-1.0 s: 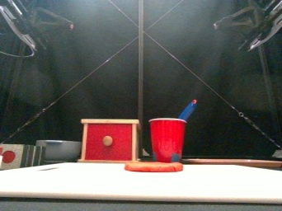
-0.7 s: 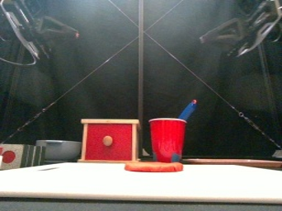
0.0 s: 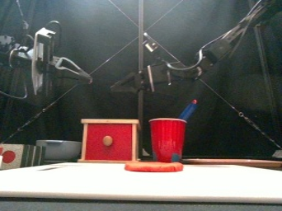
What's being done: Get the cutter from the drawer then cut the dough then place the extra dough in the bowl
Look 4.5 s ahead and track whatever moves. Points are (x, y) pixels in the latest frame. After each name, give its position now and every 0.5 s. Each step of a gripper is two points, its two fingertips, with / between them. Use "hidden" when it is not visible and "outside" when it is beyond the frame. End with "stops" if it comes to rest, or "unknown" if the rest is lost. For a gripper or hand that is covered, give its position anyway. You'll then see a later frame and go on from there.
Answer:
red drawer with wooden knob: (110, 142) (110, 142) (110, 142) (110, 142) (110, 142) (110, 142) (110, 142) (108, 142) (105, 141) (102, 141)
robot's left gripper: (84, 77)/(84, 77) (89, 94)/(90, 92) (89, 113)/(99, 93) (93, 133)/(107, 112) (95, 147)/(110, 128) (99, 147)/(114, 130) (100, 146)/(112, 133) (99, 146)/(112, 131) (93, 146)/(107, 131) (90, 146)/(104, 130)
robot's right gripper: (120, 84)/(120, 84) (102, 113)/(102, 113) (102, 118)/(102, 118) (98, 115)/(98, 115) (96, 116)/(96, 116) (97, 117)/(97, 117) (98, 118)/(98, 118) (101, 120)/(101, 120) stops

